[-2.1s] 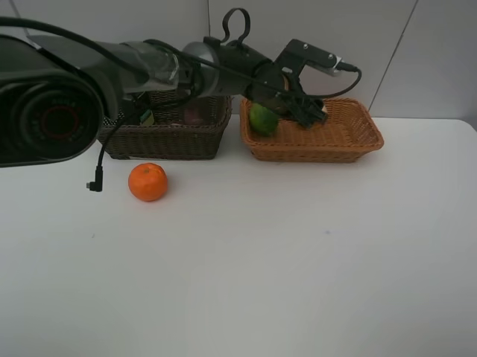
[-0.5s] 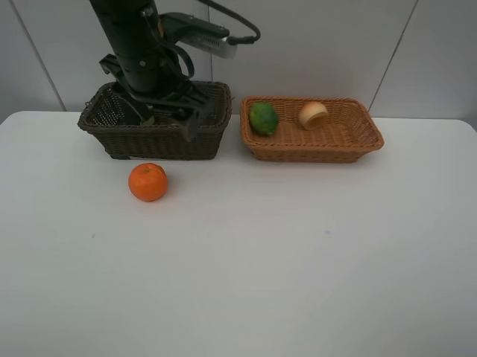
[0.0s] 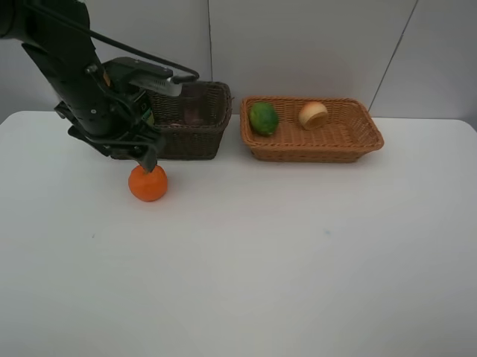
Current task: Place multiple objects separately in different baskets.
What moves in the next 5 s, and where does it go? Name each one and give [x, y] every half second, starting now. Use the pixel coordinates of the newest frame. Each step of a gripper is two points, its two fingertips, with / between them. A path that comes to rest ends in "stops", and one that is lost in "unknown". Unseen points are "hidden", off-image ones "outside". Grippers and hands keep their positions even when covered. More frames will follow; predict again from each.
black robot gripper: [149, 170]/[143, 150] [147, 171]/[142, 151] [154, 179]/[145, 157] [158, 182]/[148, 159] [160, 183]/[149, 160] [161, 183]/[149, 160] [163, 182]/[151, 160] [165, 193]/[151, 171] [166, 199]/[151, 177] stops

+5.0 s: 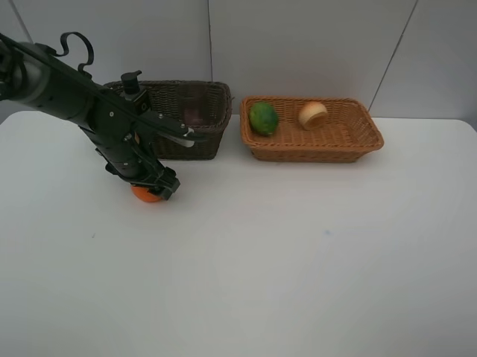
orange fruit: [149, 184] [149, 183] [140, 173] [135, 166] [170, 141] [243, 93] [293, 83] [301, 86] [301, 118] [298, 134] [295, 135]
black robot gripper: [167, 199]/[149, 180] [167, 199]/[149, 180] [161, 189]/[142, 169] [158, 182]/[137, 161] [192, 155]/[173, 135] [268, 105]/[246, 86] [318, 98]/[303, 76] [325, 107]/[312, 82] [328, 108]/[317, 83] [325, 105]/[314, 82] [317, 103]/[307, 82]

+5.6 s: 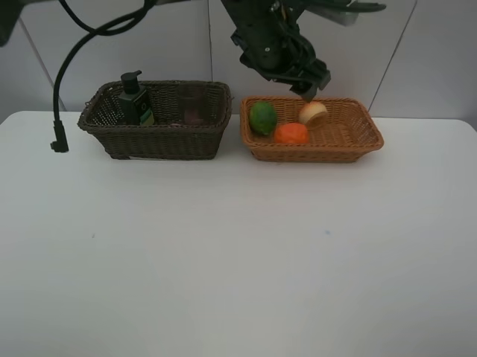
black robot gripper: [309, 100]/[300, 82] [241, 95]/[230, 78] [125, 113]/[116, 96] outside outside outside outside outside outside outside outside

